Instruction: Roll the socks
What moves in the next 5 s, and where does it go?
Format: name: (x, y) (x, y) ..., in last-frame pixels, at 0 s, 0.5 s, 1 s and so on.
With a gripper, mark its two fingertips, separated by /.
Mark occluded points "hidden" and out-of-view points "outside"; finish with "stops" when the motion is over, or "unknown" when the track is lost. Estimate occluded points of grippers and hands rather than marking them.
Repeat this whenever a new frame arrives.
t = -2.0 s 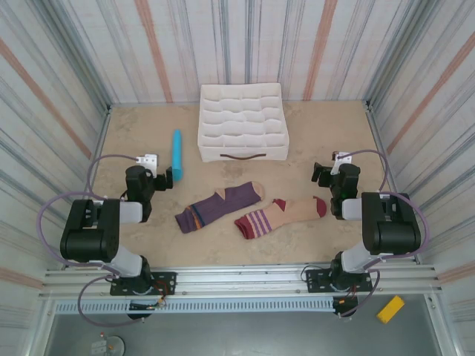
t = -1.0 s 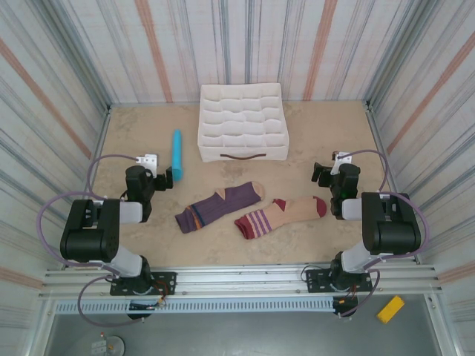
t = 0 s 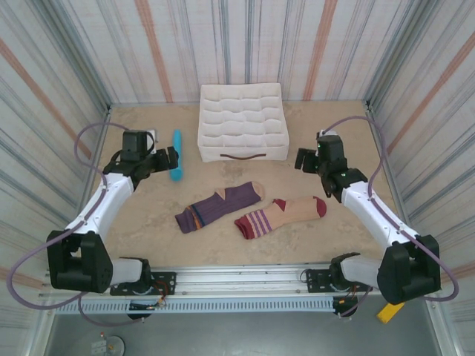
purple sock: (219, 205) (219, 205) (219, 205) (216, 203) (206, 203) (200, 203) stops
beige and red striped sock: (279, 215) (279, 215) (279, 215) (273, 207) (268, 198) (266, 194) (266, 194) (266, 194) (263, 194) stops
robot's left gripper: (153, 160)/(177, 155) (194, 186)/(215, 183) (228, 194)/(247, 191) (238, 192)/(255, 186) (212, 183)/(228, 173) (223, 198)/(240, 188) (229, 231)/(242, 218) (242, 226)/(251, 214) (242, 220)/(243, 220) (233, 219)/(233, 218) (235, 222)/(236, 221)
robot's right gripper: (299, 153)/(325, 157) (280, 196)/(306, 201) (274, 206)/(299, 211) (266, 202)/(289, 203) (253, 186)/(276, 183) (258, 183)/(282, 176) (271, 209)/(289, 202) (267, 219)/(282, 211) (260, 224)/(273, 215) (254, 226)/(264, 218) (239, 233)/(247, 224)

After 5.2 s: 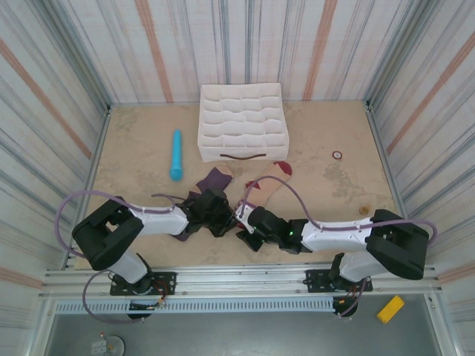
robot's left gripper: (238, 222)/(239, 222) (238, 222)/(239, 222) (238, 223)/(239, 222) (232, 224)/(242, 213) (229, 211)/(239, 204) (231, 211)/(239, 206) (235, 210)/(241, 207) (237, 209)/(240, 207) (237, 208)/(237, 207) stops
robot's right gripper: (238, 235)/(245, 225) (240, 231)/(248, 220) (241, 232)/(248, 223) (246, 221)/(247, 221) (249, 216)/(249, 216) (251, 211)/(252, 211) (251, 211)/(251, 211) (250, 209)/(250, 209) (248, 206)/(258, 206) (239, 220)/(252, 206) (245, 222)/(257, 207)

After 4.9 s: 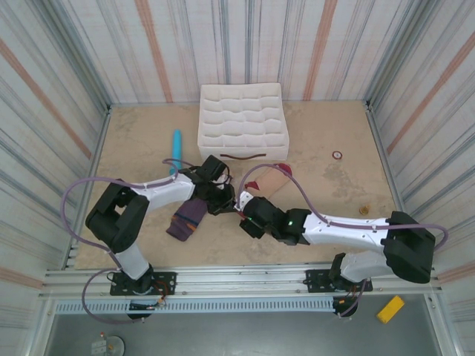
beige and red striped sock: (262, 188) (262, 191) (263, 191) (262, 190) (262, 189) (263, 188) (267, 186) (270, 185) (273, 185) (275, 184) (278, 184)
robot's left gripper: (238, 210)/(238, 210) (237, 218)/(237, 218) (238, 219)/(238, 219) (234, 219)/(235, 219) (231, 218)/(231, 218) (220, 220)/(232, 212) (220, 216)/(231, 209) (230, 210)/(242, 204) (240, 202)/(247, 197) (247, 198)/(253, 194) (252, 193)/(255, 191)
robot's right gripper: (243, 221)/(256, 205) (243, 233)/(253, 216) (240, 226)/(248, 214) (238, 224)/(245, 214) (238, 220)/(238, 219) (239, 213)/(239, 212) (246, 209)/(247, 209) (254, 202)/(254, 202) (254, 201)/(255, 201) (255, 198)/(256, 198) (257, 195)/(257, 196)

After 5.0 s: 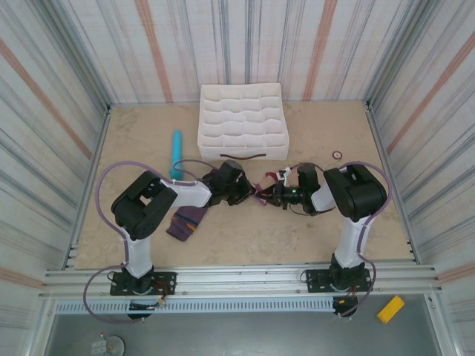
beige and red striped sock: (278, 184) (279, 184) (273, 189) (272, 192) (271, 193) (271, 195) (270, 195) (268, 196) (266, 198) (260, 195) (254, 191)
robot's left gripper: (252, 193)/(255, 191) (252, 193)/(253, 192) (241, 199)/(242, 199) (240, 203)/(241, 203) (241, 206)/(242, 205) (240, 205)/(241, 205) (228, 202)/(244, 196) (241, 188)/(255, 186) (250, 197)/(259, 197) (246, 197)/(247, 197) (239, 195)/(240, 195)
robot's right gripper: (257, 195)/(257, 196) (259, 196)/(261, 198) (253, 203)/(262, 204) (245, 225)/(257, 212) (241, 220)/(250, 208) (244, 212)/(245, 211) (245, 213)/(246, 213) (244, 216)/(245, 215) (243, 218)/(243, 218) (243, 216)/(243, 216) (242, 211)/(243, 211)

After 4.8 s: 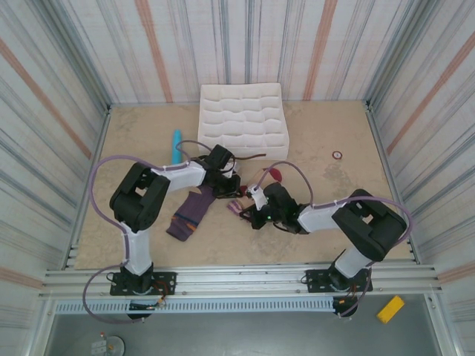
robot's left gripper: (240, 196)/(241, 195) (236, 194)/(237, 193) (228, 191)/(241, 188) (224, 201)/(237, 196) (228, 207)/(237, 200) (230, 204)/(237, 197) (235, 200)/(237, 198) (237, 203)/(239, 202) (237, 203)/(239, 202) (236, 204)/(238, 202) (225, 200)/(240, 193)
robot's right gripper: (242, 214)/(242, 214) (246, 208)/(246, 208) (248, 205)/(248, 206) (247, 204)/(248, 204) (244, 203)/(245, 203) (243, 202)/(244, 202) (243, 201)/(247, 202) (243, 208)/(254, 202) (235, 219)/(244, 208) (242, 211)/(243, 210) (235, 210)/(236, 209)

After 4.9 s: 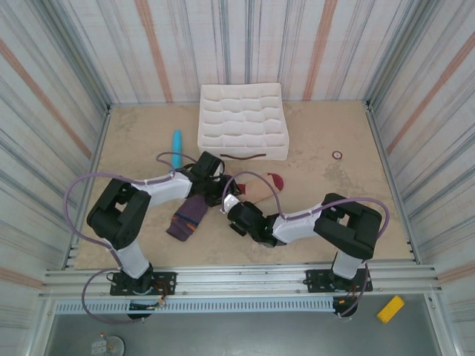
beige and red striped sock: (255, 190) (255, 186) (256, 182) (260, 181) (263, 181) (264, 181) (262, 183) (260, 187) (258, 190) (256, 189) (257, 186)
robot's left gripper: (227, 201)/(241, 194) (213, 204)/(228, 196) (216, 205)/(230, 196) (225, 202)/(238, 195) (236, 195)/(247, 189) (240, 190)/(246, 187) (239, 187)/(240, 186) (237, 194)/(239, 193) (235, 198)/(237, 197) (229, 198)/(239, 193) (227, 203)/(238, 196)
robot's right gripper: (237, 210)/(238, 209) (232, 208)/(233, 207) (238, 200)/(239, 199) (248, 197)/(249, 197) (253, 195)/(253, 195) (252, 194)/(253, 195) (252, 195)/(261, 197) (236, 212)/(250, 200) (239, 211)/(246, 202) (239, 202)/(240, 201) (242, 197)/(244, 196)

